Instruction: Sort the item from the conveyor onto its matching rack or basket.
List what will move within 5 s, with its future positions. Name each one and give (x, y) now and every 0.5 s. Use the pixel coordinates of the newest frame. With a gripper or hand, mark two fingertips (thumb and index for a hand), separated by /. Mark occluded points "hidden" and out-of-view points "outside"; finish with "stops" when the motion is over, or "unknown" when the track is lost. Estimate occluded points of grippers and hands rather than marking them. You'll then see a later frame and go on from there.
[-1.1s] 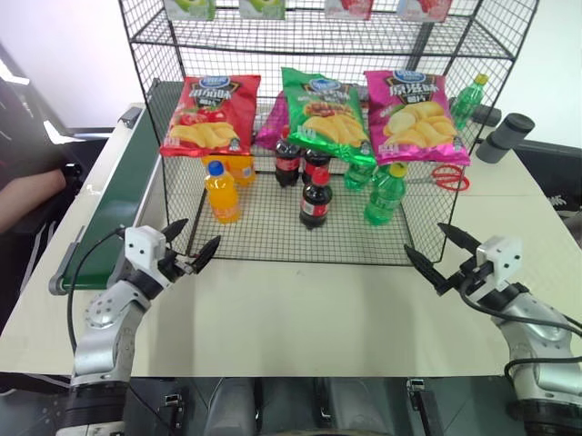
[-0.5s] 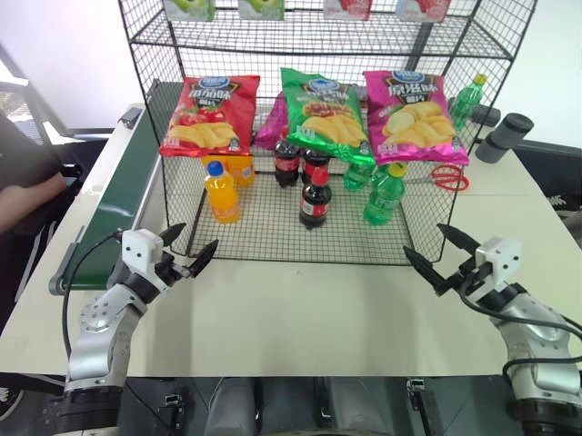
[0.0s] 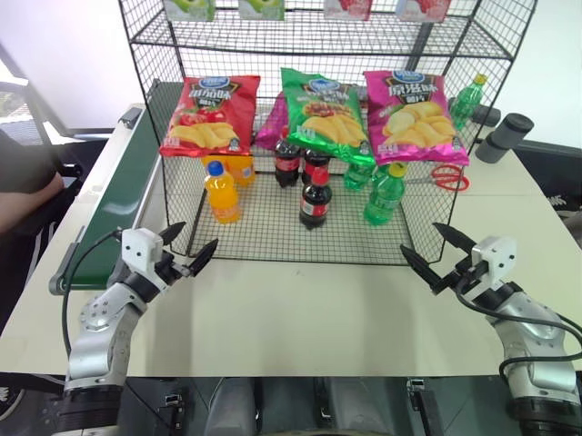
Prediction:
cola bottle with red cap: (316, 199) (316, 199) (316, 199) (221, 144) (127, 89) (118, 64) (157, 75) (150, 86) (140, 100) (131, 115) (120, 133)
left gripper: (186, 222)/(218, 239) (186, 222)/(218, 239) (185, 223)/(217, 239) (182, 223)/(215, 239) (180, 223)/(212, 240) (160, 221)/(194, 234) (103, 216)/(143, 217) (91, 213)/(134, 210) (97, 210)/(140, 207) (98, 208)/(141, 205) (95, 206)/(137, 204)
right gripper: (399, 244)/(433, 223) (398, 244)/(432, 222) (397, 243)/(430, 222) (396, 242)/(429, 220) (395, 241)/(428, 218) (388, 239)/(421, 216) (355, 238)/(384, 210) (322, 242)/(349, 212) (325, 237)/(356, 211) (328, 240)/(356, 217) (323, 252)/(351, 229)
human hand: outside outside (320, 173)/(341, 176) (214, 113)/(233, 116) (109, 53)/(126, 56) (91, 28)/(104, 33) (133, 35)/(147, 35) (99, 54)/(117, 45) (96, 105)/(101, 118) (120, 116)/(126, 127) (120, 117)/(129, 127)

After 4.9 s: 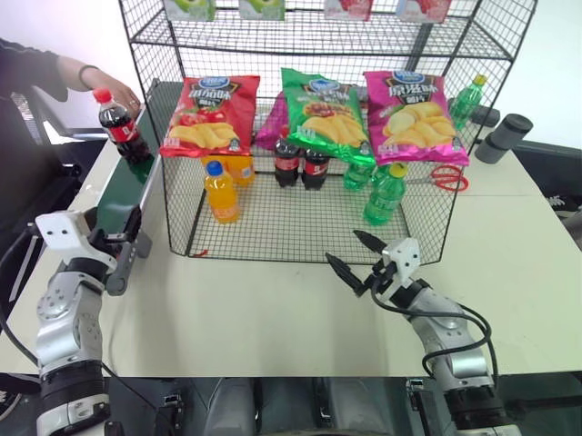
cola bottle with red cap: (123, 129) (111, 151) (97, 175) (79, 205) (103, 207) (231, 229) (259, 234) (287, 240) (306, 213) (316, 200) (306, 200)
left gripper: (96, 206)/(139, 204) (87, 207)/(130, 204) (69, 214)/(114, 209) (73, 214)/(112, 208) (103, 212)/(138, 214) (232, 233)/(258, 260) (258, 233)/(281, 268) (284, 233)/(304, 277) (254, 231)/(274, 262) (227, 226)/(255, 249) (231, 227)/(258, 251)
right gripper: (325, 253)/(353, 230) (316, 251)/(343, 226) (311, 253)/(337, 228) (310, 253)/(336, 227) (303, 249)/(328, 221) (290, 255)/(312, 221) (287, 257)/(307, 225) (283, 259)/(303, 229) (294, 227)/(317, 205) (303, 210)/(326, 194) (289, 206)/(319, 193)

